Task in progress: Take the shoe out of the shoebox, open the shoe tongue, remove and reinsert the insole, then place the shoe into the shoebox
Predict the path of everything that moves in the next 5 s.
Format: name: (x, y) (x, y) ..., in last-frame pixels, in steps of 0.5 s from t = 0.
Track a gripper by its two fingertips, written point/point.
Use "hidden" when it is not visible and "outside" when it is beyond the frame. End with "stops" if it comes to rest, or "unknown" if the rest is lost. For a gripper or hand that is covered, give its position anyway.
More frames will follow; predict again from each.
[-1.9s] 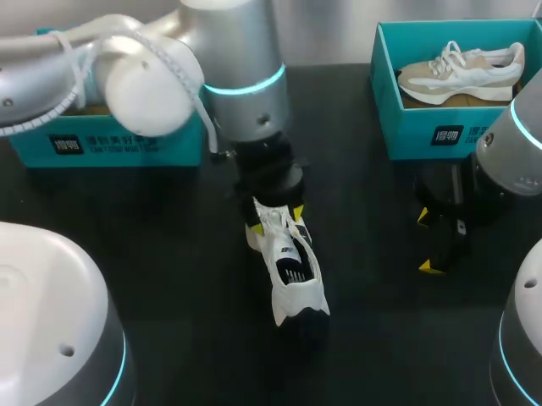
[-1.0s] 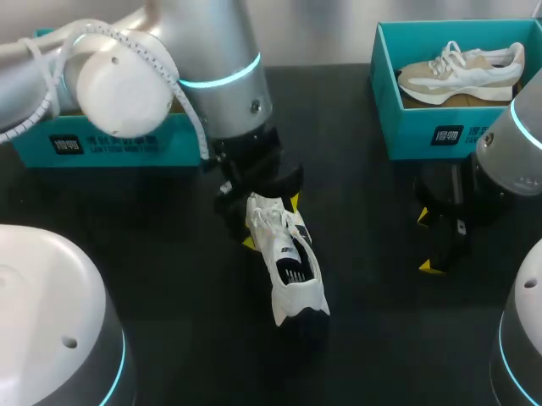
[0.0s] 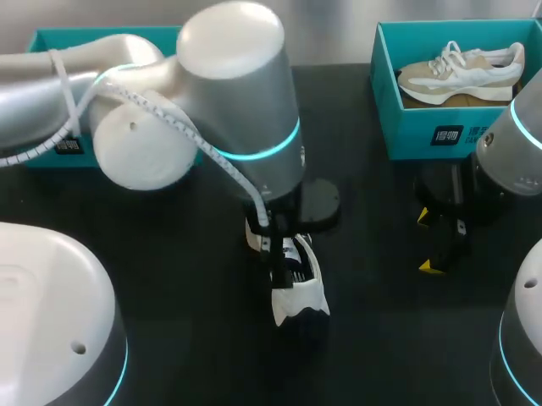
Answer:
white sneaker with black N logo: (286, 258) (286, 258) (286, 258) (286, 258) (287, 256) (293, 247) (294, 221) (281, 172) (257, 115) (231, 70) (205, 52)
robot's left gripper: (288, 242)/(285, 288) (295, 273)/(301, 321) (301, 283)/(310, 329) (302, 291)/(312, 337) (303, 301)/(311, 334) (307, 314)/(309, 323) (304, 300)/(306, 309) (285, 243)/(286, 252) (257, 181)/(257, 190) (239, 140)/(239, 149) (239, 140)/(238, 149)

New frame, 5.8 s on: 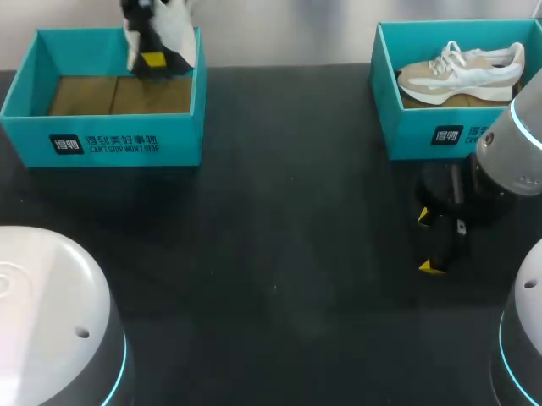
white sneaker with black N logo: (163, 23) (134, 12) (93, 8) (52, 6) (29, 7) (20, 7) (13, 6) (17, 6) (24, 5) (38, 10) (54, 25)
robot's left gripper: (161, 64)/(160, 72) (125, 44)/(123, 51) (92, 38)/(91, 44) (38, 28)/(37, 35) (12, 38)/(10, 44) (5, 35)/(4, 41) outside outside outside outside outside

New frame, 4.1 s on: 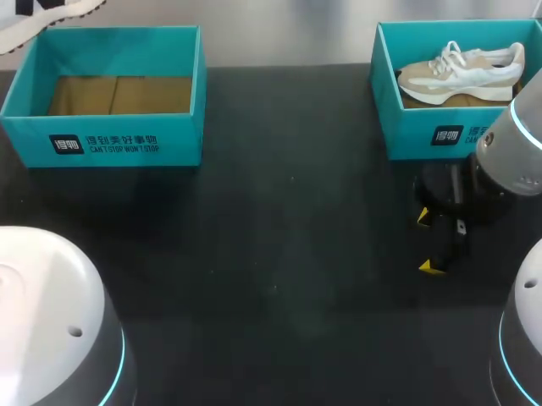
white sneaker with black N logo: (25, 5) (41, 12) (58, 28) (74, 43) (85, 54) (95, 63) (101, 74) (101, 85) (100, 89) (103, 98) (108, 107)
robot's left gripper: outside outside outside (5, 58)/outside (10, 61)/(1, 62) (28, 73)/(19, 73) (36, 85)/(28, 85) (31, 95)/(23, 96) (31, 98)/(23, 99) (37, 110)/(28, 110) (43, 121)/(34, 121)

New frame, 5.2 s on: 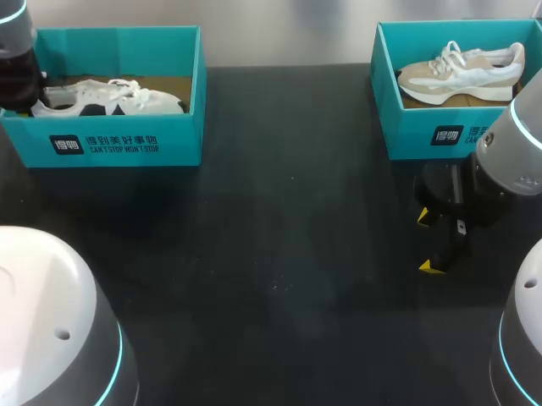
robot's left gripper: (43, 124)/(34, 125) (54, 129)/(46, 129) (59, 135)/(51, 135) (59, 127)/(51, 128) (60, 133)/(52, 133) (61, 136)/(53, 136) (78, 125)/(41, 127) (71, 100)/(31, 104) (52, 71)/(8, 76) (42, 62)/outside (41, 62)/outside
robot's right gripper: (425, 273)/(423, 231) (425, 273)/(423, 231) (425, 273)/(423, 231) (425, 273)/(423, 231) (425, 273)/(423, 231) (425, 273)/(423, 231) (425, 273)/(423, 231) (425, 273)/(423, 231) (425, 273)/(423, 231) (425, 273)/(423, 231) (448, 195)/(463, 160)

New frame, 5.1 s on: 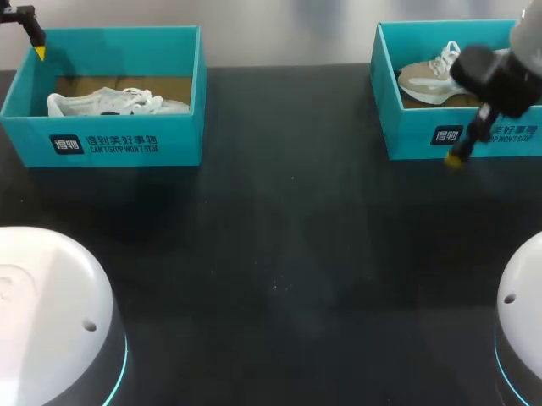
robot's right gripper: (449, 173)/(469, 141) (446, 154)/(472, 127) (466, 107)/(503, 84) (478, 61)/(520, 44) (484, 52)/(525, 38) (495, 47)/(535, 35) (497, 47)/(536, 37) (502, 50)/outside (497, 62)/(535, 54) (497, 63)/(535, 55) (504, 67)/(527, 63)

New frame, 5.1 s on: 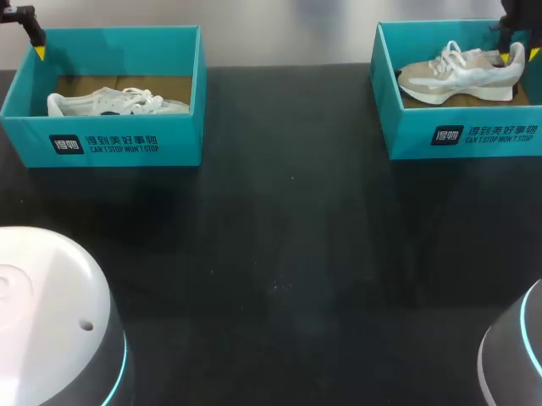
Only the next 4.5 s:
beige and white sneaker: (462, 75) (462, 75) (462, 75) (459, 73) (459, 68) (467, 48) (477, 24) (478, 8) (477, 2) (459, 12)
robot's right gripper: (506, 68)/(525, 64) (507, 74)/(528, 70) (504, 79)/(529, 76) (508, 81)/(520, 79) (513, 77)/(519, 76) (526, 55)/(532, 54) outside outside outside outside

